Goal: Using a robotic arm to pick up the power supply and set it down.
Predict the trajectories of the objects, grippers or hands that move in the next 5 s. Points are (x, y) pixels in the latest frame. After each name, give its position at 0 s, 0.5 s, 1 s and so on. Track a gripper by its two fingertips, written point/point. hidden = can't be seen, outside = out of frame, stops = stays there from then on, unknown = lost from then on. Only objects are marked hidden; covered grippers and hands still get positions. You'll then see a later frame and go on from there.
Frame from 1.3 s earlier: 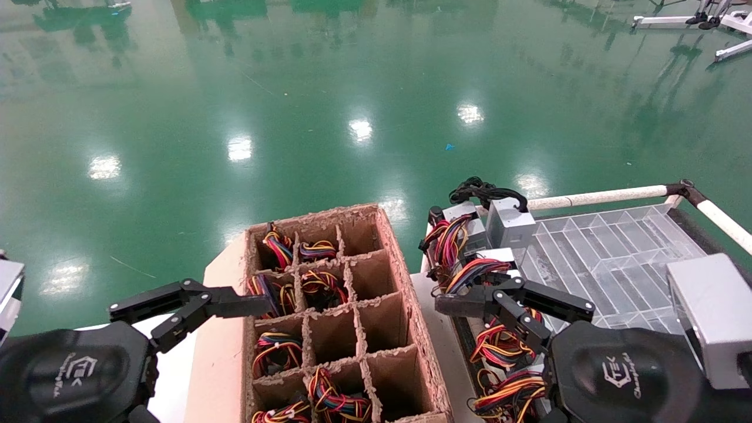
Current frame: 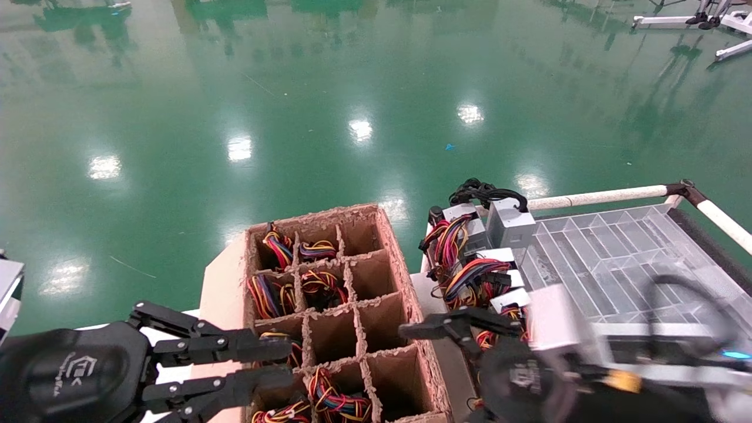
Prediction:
grey power supply with coloured cables: (340, 407) (340, 407) (340, 407) (339, 406) (339, 406) (338, 400) (329, 341) (417, 155) (498, 181) (557, 212) (534, 242)
robot's left gripper: (289, 377)/(288, 341) (290, 362)/(290, 354) (290, 365)/(290, 352) (287, 386)/(287, 334) (275, 418)/(276, 313) outside/(268, 304) stops
robot's right gripper: outside/(408, 351) outside/(360, 353) (338, 421)/(343, 358) (339, 413)/(342, 367) (340, 401)/(341, 381) (335, 370)/(336, 364) (341, 263)/(342, 259) (439, 115)/(441, 111) (556, 105)/(558, 102) (569, 160)/(570, 156) (537, 192)/(539, 189)

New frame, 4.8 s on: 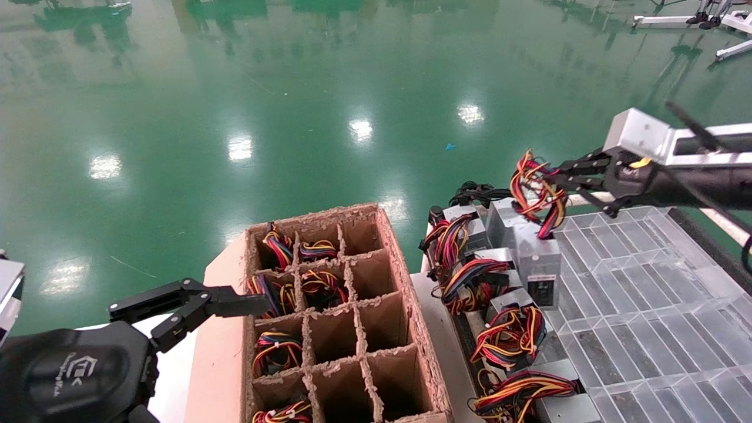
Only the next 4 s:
grey power supply with coloured cables: (538, 241) (528, 243) (538, 250) (535, 254) (533, 257) stops
robot's right gripper: (547, 182)/(548, 179) (540, 202)/(541, 199) (553, 215)/(554, 212) (553, 218)/(557, 210) (542, 222)/(554, 200) (525, 223)/(546, 187) (503, 237)/(525, 192) (476, 282)/(492, 224) (450, 398)/(453, 304)

